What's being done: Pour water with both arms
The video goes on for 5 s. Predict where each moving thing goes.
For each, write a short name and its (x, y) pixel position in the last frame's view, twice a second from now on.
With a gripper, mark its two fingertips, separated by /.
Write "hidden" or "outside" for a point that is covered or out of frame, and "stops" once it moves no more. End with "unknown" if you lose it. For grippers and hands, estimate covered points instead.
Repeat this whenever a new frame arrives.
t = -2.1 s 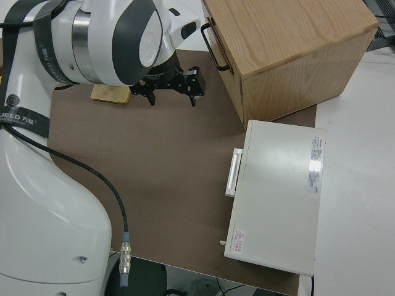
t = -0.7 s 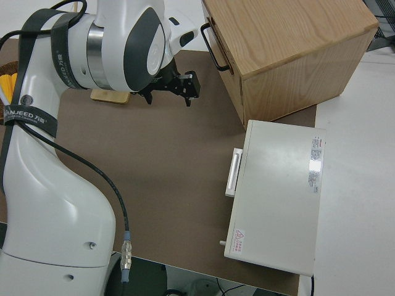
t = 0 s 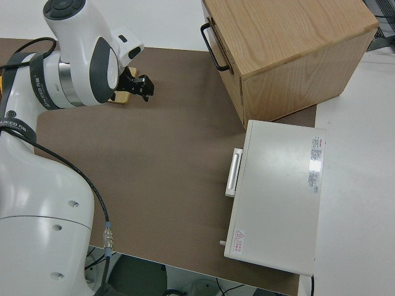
robot's right gripper: (138, 99)/(108, 98) (123, 105)/(96, 107) (122, 95)/(98, 101) (125, 87)/(102, 93) (124, 71)/(102, 78) (126, 62)/(108, 70) (118, 58)/(109, 63) (115, 60)/(112, 61) (116, 59)/(115, 60) (118, 58)/(117, 58) (123, 57)/(121, 57)

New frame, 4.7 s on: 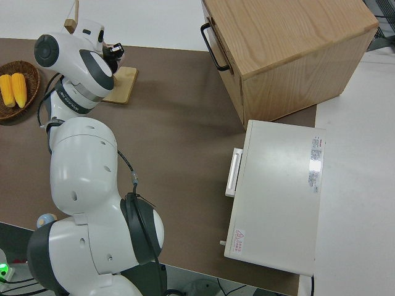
pink mug: (109, 59) (115, 55) (121, 52) (131, 52) (141, 62) (146, 96) (123, 118) (86, 135) (67, 134) (51, 129) (46, 131)
robot's right gripper: (119, 57)/(118, 58) (124, 56)/(123, 57) (130, 52)/(129, 52) (143, 50)/(142, 51) (152, 53)/(151, 54) (158, 87)/(157, 87) (145, 120)/(143, 120) (94, 141)/(92, 140) (62, 146)/(61, 145) (55, 137)/(54, 136) (48, 140)/(47, 140)

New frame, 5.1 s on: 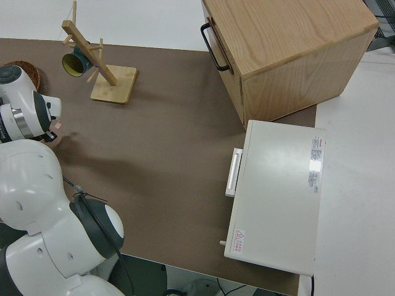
robot's left gripper: outside outside outside outside outside (5, 152)/outside (7, 158)/outside (14, 163)/(3, 157) (16, 162)/(5, 155) (18, 161)/(7, 155) (20, 161)/(9, 155)
robot's right gripper: (48, 140)/(47, 140) (47, 145)/(46, 145) (51, 144)/(40, 134) (48, 134)/(32, 117) (61, 121)/(43, 102) (99, 108)/(75, 92) (151, 98)/(120, 90) (183, 98)/(149, 96) (203, 103)/(167, 103) (201, 105)/(164, 106) (196, 104)/(159, 106)

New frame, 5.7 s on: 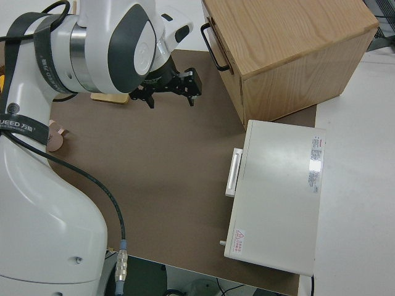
robot's left gripper: (20, 160)/(9, 154) (18, 160)/(6, 154) (18, 159)/(5, 154) (18, 158)/(5, 153) (18, 155)/(5, 150) (22, 150)/(10, 145) (24, 150)/(11, 146) (12, 134)/outside outside outside outside

